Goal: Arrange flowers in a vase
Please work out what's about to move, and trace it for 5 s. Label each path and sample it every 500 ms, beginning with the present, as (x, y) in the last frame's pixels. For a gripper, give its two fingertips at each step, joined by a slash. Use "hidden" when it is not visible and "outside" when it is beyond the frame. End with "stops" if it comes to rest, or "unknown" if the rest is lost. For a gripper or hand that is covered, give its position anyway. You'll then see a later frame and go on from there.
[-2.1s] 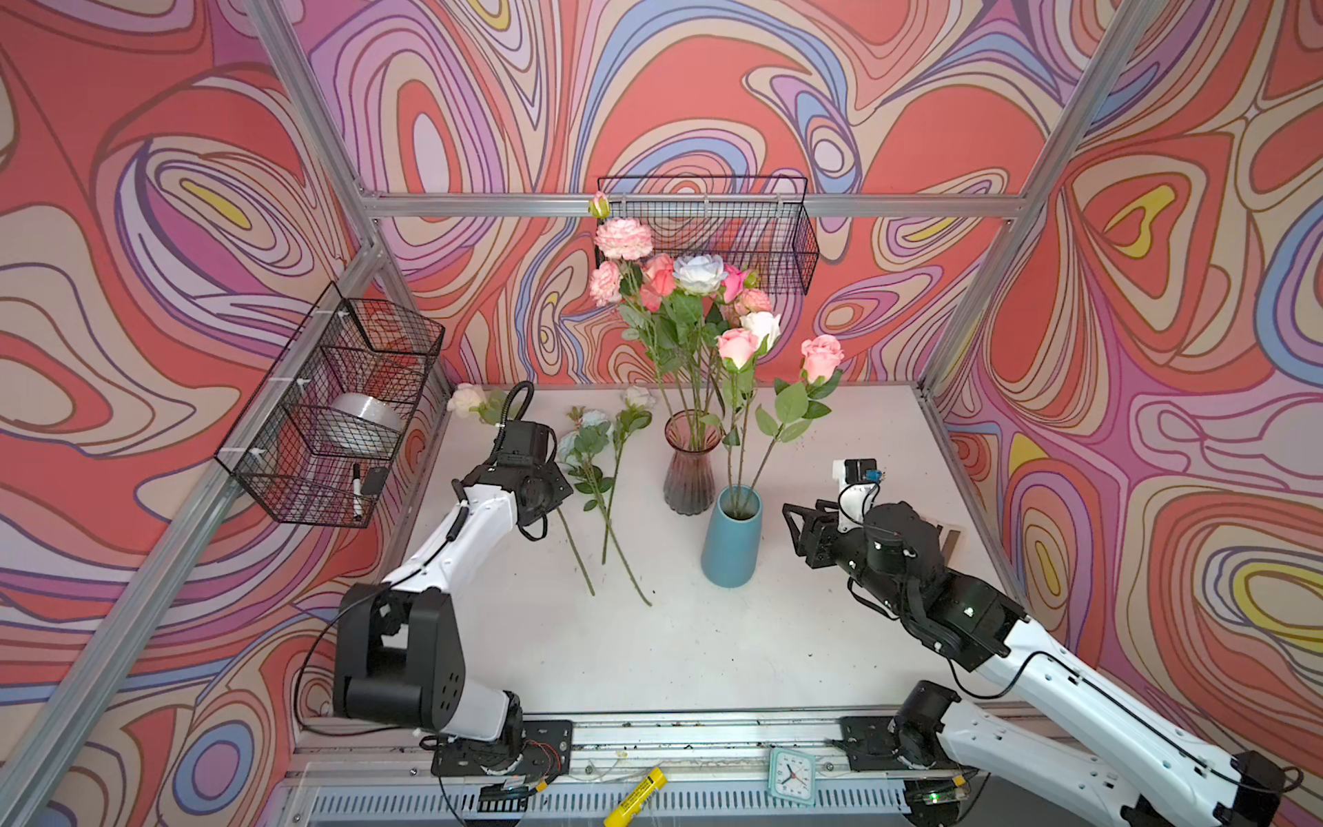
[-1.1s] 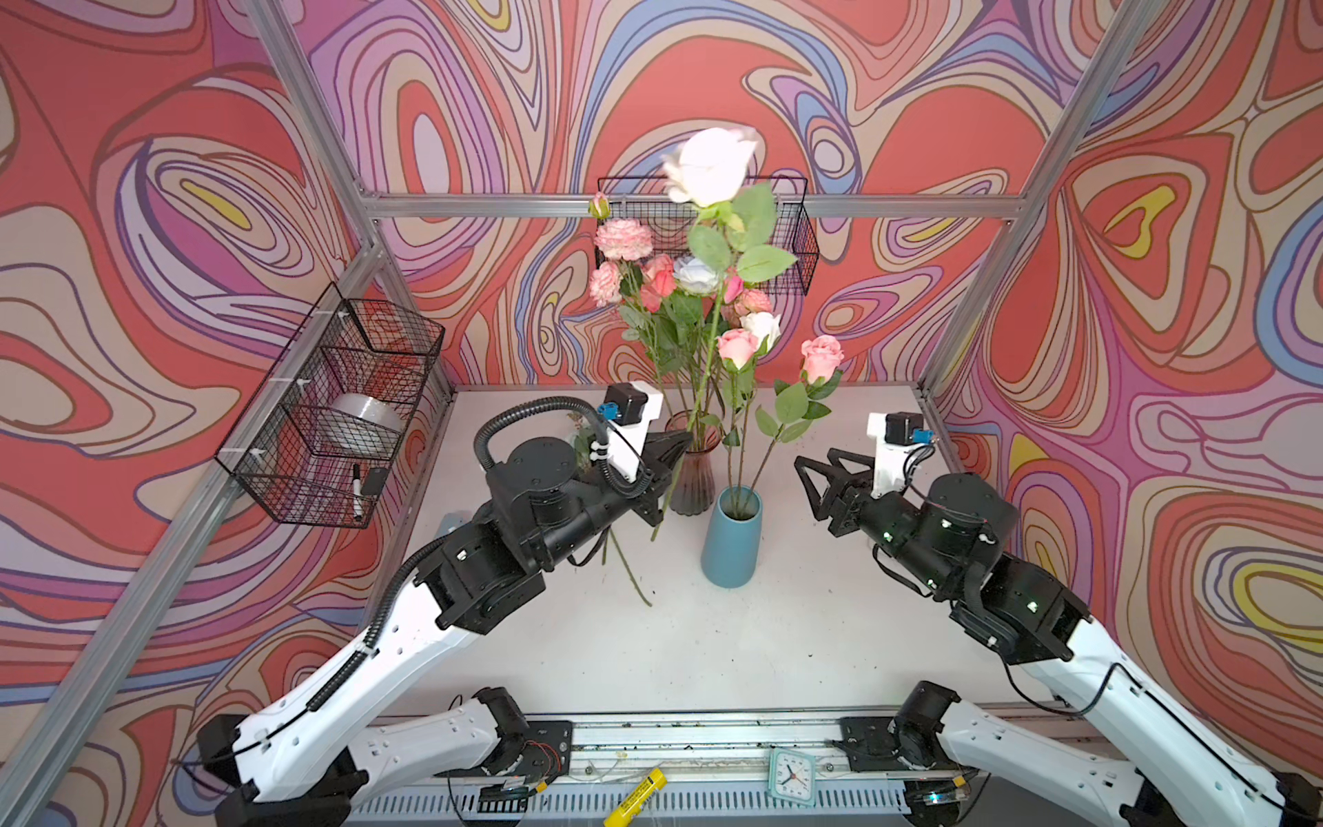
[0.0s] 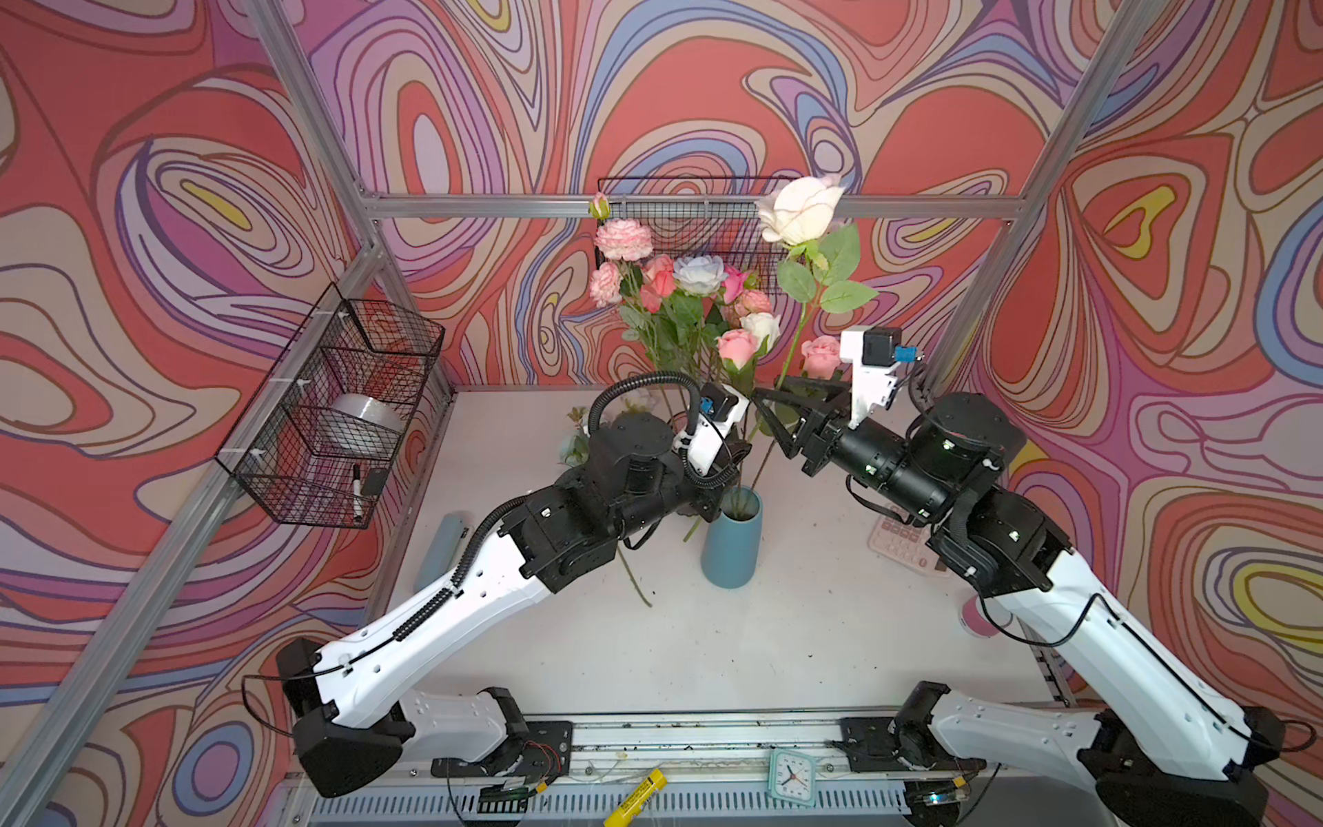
cream rose: (790, 320) (777, 325) (767, 327) (777, 317) (809, 285) (798, 318) (781, 354) (763, 391) (752, 413) stops
left gripper: (740, 440)/(746, 447) (726, 445)/(735, 451) (719, 449)/(728, 455) (688, 447)/(713, 460) (587, 475)/(629, 475) (545, 487)/(592, 487) (553, 482)/(596, 483) (561, 477)/(599, 480) (569, 487)/(604, 489) (577, 521)/(610, 519) (589, 516)/(612, 512)
right gripper: (752, 393)/(786, 378) (752, 391)/(780, 378) (738, 393)/(752, 389) (741, 385)/(750, 380) (766, 353)/(775, 345) (780, 364)/(791, 358) (781, 387)/(799, 379) (783, 410)/(806, 401) (795, 452)/(822, 443) (825, 521)/(852, 517) (816, 521)/(845, 519)

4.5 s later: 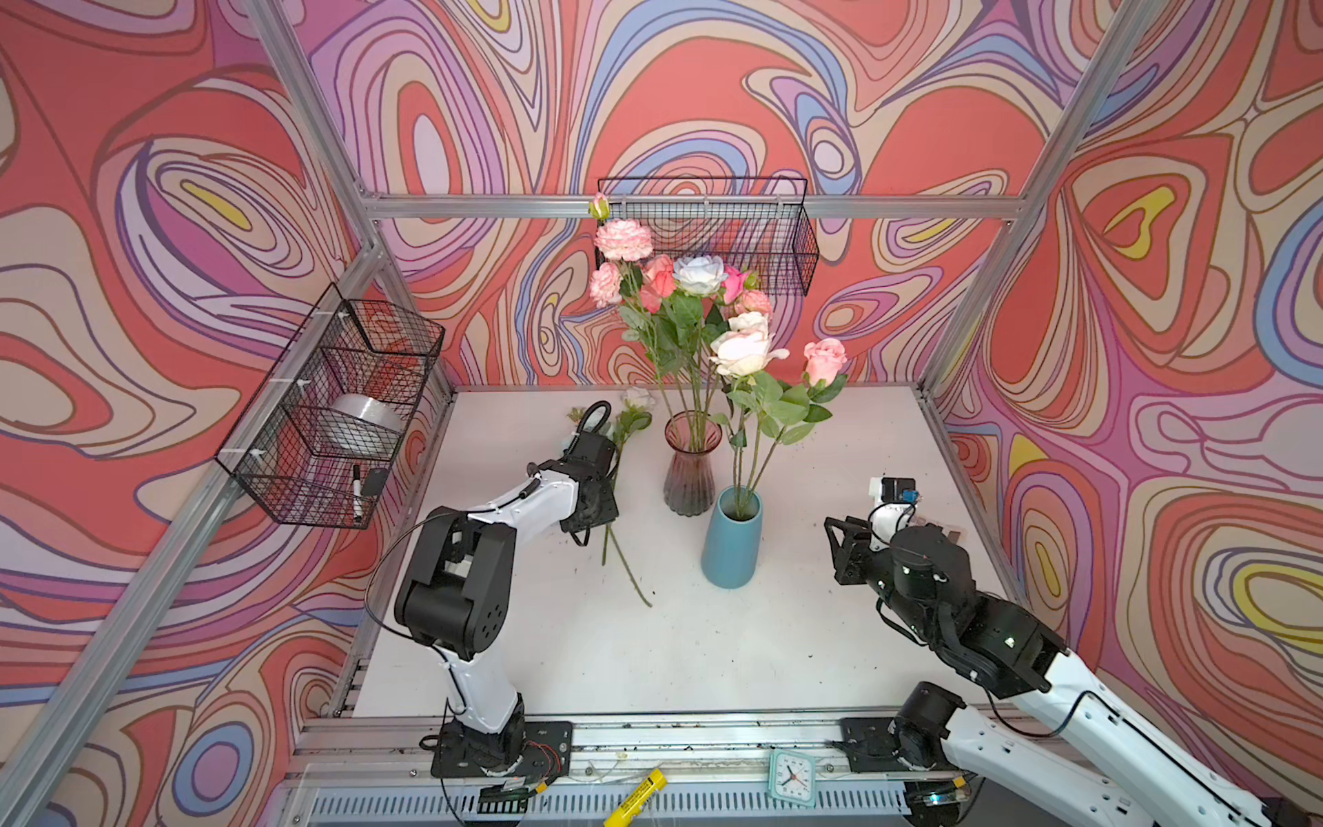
turquoise multi-bloom flower stem: (597, 488) (597, 488) (594, 481) (594, 445) (631, 405) (668, 365) (718, 349) (774, 360) (770, 325) (760, 326) (772, 394)
left gripper: (577, 521)/(610, 519) (589, 516)/(612, 512) (594, 508)/(604, 506) (593, 486)/(604, 485) (624, 469)/(634, 469) (655, 451)/(664, 454) (696, 442)/(704, 447) (741, 442)/(747, 449) (743, 410)/(750, 416) (740, 396)/(749, 402) (732, 429)/(744, 434)
right gripper: (825, 521)/(852, 517) (816, 521)/(845, 519) (812, 519)/(842, 518) (807, 508)/(836, 507) (802, 485)/(828, 480) (797, 462)/(821, 453) (779, 449)/(804, 436) (750, 450)/(779, 434) (776, 457)/(803, 444) (821, 472)/(846, 462) (827, 479)/(852, 470)

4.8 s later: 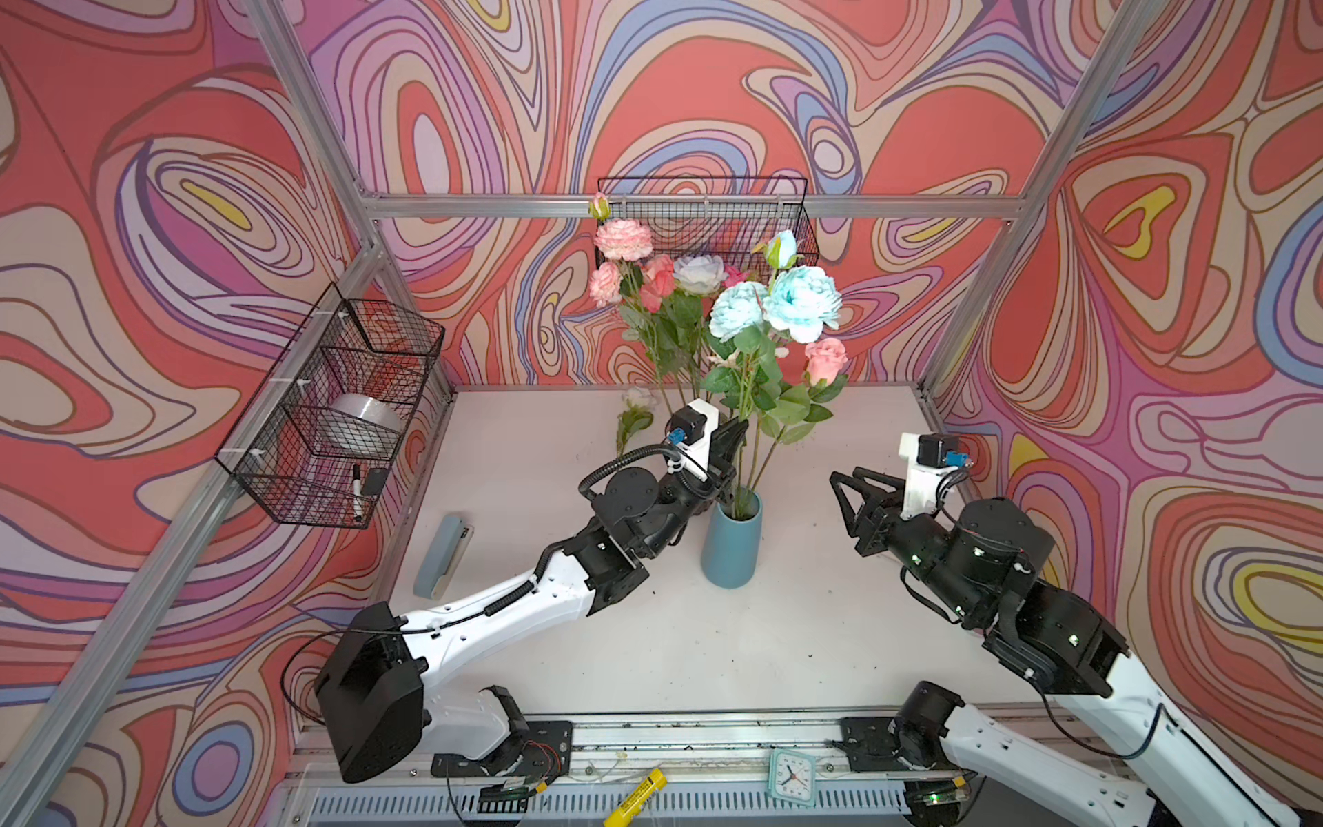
turquoise multi-bloom flower stem: (763, 366) (785, 436) (797, 477) stops
pale blue-white rose: (622, 457) (622, 457) (622, 457) (622, 457) (622, 457) (622, 457) (622, 457) (621, 457) (610, 465) (603, 459) (582, 435)
left gripper: (738, 420)/(746, 424) (724, 443)/(740, 450) (707, 458)/(728, 466) (672, 461)/(700, 469) (602, 461)/(631, 462) (591, 470)/(619, 468) (606, 471)/(629, 470) (611, 467)/(624, 467) (605, 479)/(616, 479) (597, 475)/(607, 475) (582, 465)/(592, 465)
right gripper: (831, 476)/(856, 467) (822, 485)/(846, 474) (812, 490)/(836, 477) (810, 495)/(836, 479) (824, 503)/(853, 494) (838, 509)/(870, 505) (836, 521)/(869, 519) (829, 529)/(863, 527) (836, 521)/(867, 521) (834, 512)/(867, 514) (831, 507)/(864, 506)

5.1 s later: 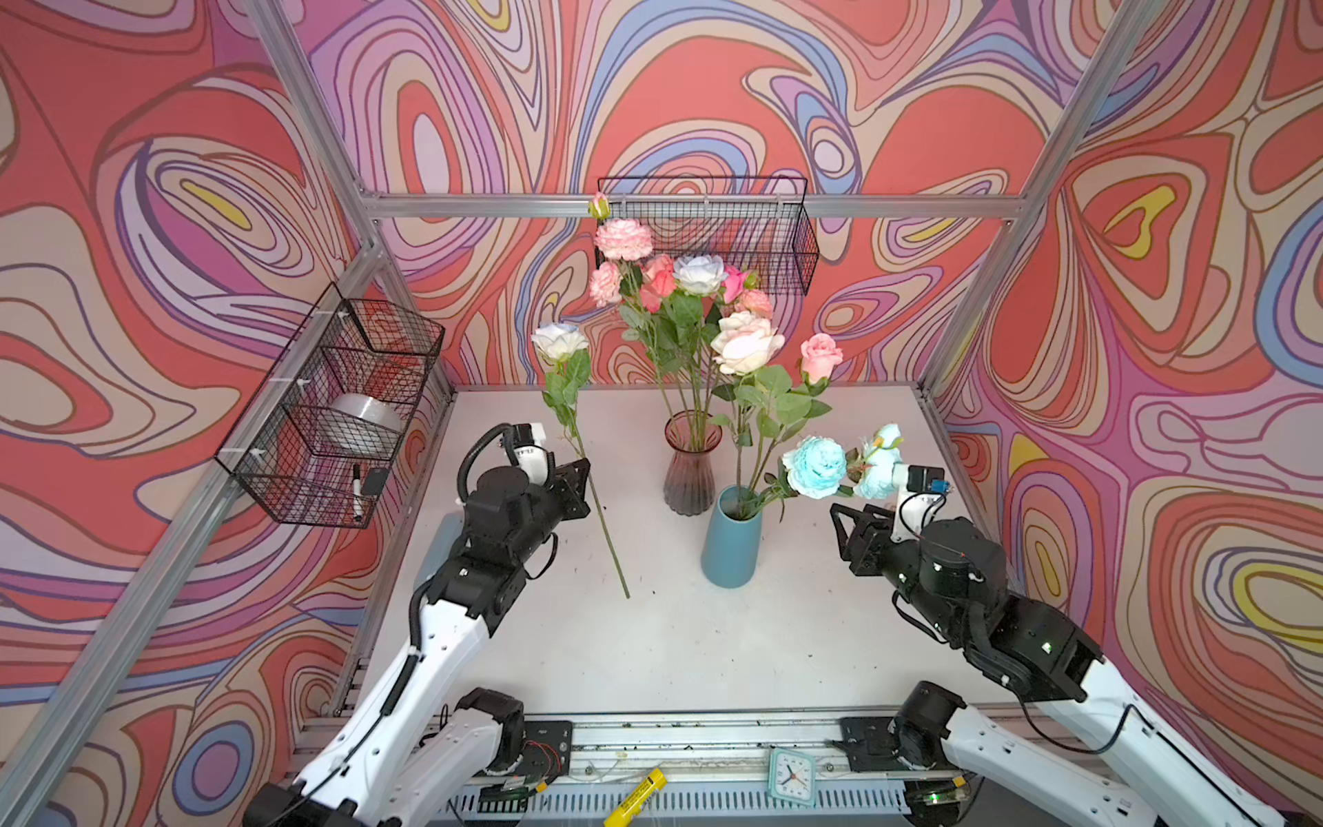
pale blue-white rose: (577, 430) (624, 323) (744, 312) (759, 368) (740, 401) (730, 465) (704, 495) (695, 496) (692, 496) (695, 494) (703, 485)
left gripper: (579, 463)/(589, 463) (635, 387)/(643, 391) (728, 366)/(736, 370) (740, 407)/(748, 411) (721, 440)/(740, 453) (700, 464)/(725, 480) (622, 483)/(659, 503) (622, 544)/(655, 552) (677, 573)/(704, 585) (701, 559)/(727, 569) (709, 544)/(733, 552)
right gripper: (831, 507)/(864, 504) (829, 502)/(862, 502) (833, 498)/(866, 502) (835, 500)/(868, 504) (831, 492)/(862, 496) (815, 488)/(845, 485) (826, 490)/(854, 485) (831, 527)/(862, 521) (821, 538)/(850, 529) (831, 538)/(857, 529) (838, 536)/(866, 529)

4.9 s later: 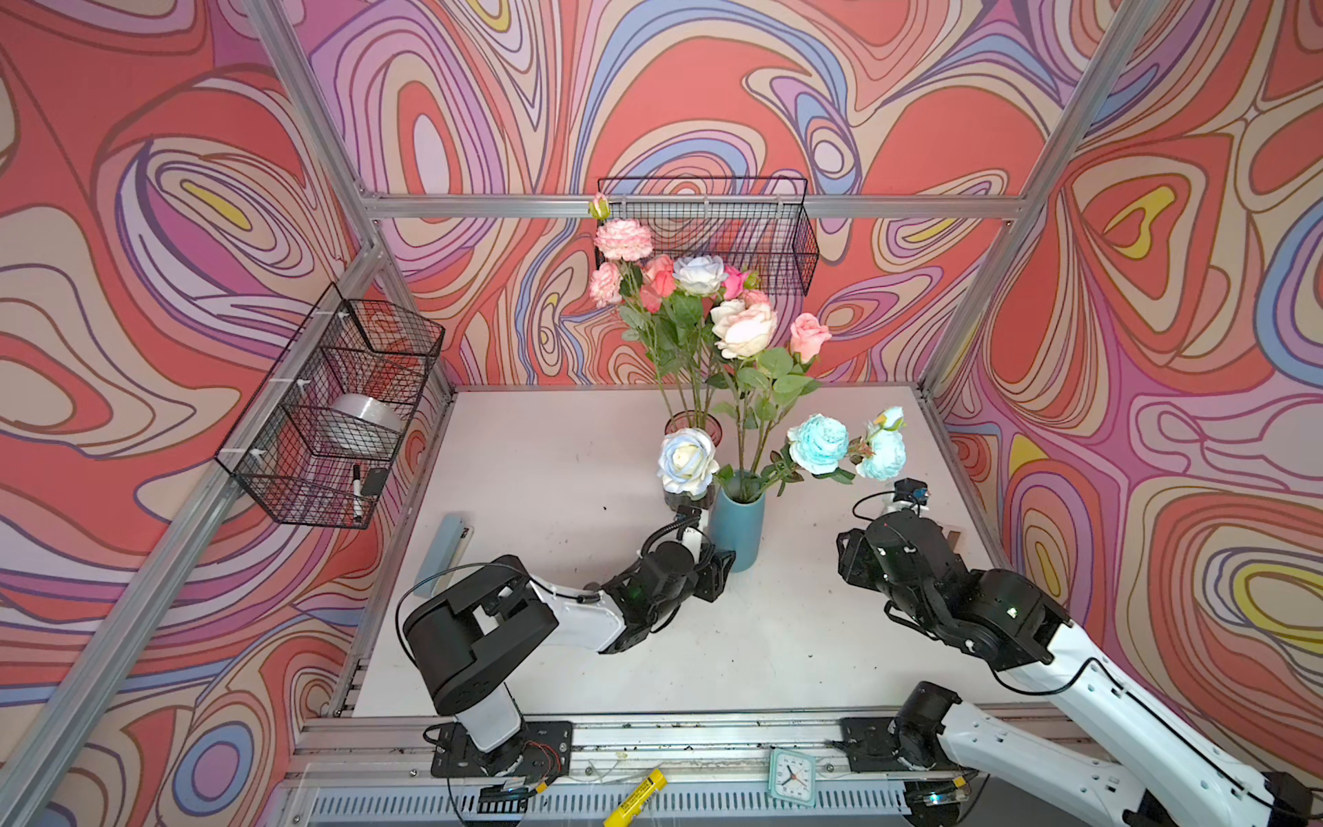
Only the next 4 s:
left gripper: (711, 546)/(734, 554) (701, 535)/(730, 542) (581, 515)/(639, 515) (526, 527)/(592, 521) (496, 526)/(575, 524) (485, 513)/(564, 510) (484, 503)/(558, 497) stops
right gripper: (837, 538)/(864, 529) (843, 531)/(872, 527) (850, 498)/(901, 496) (832, 507)/(894, 501) (830, 497)/(900, 492) (831, 485)/(898, 486) stops

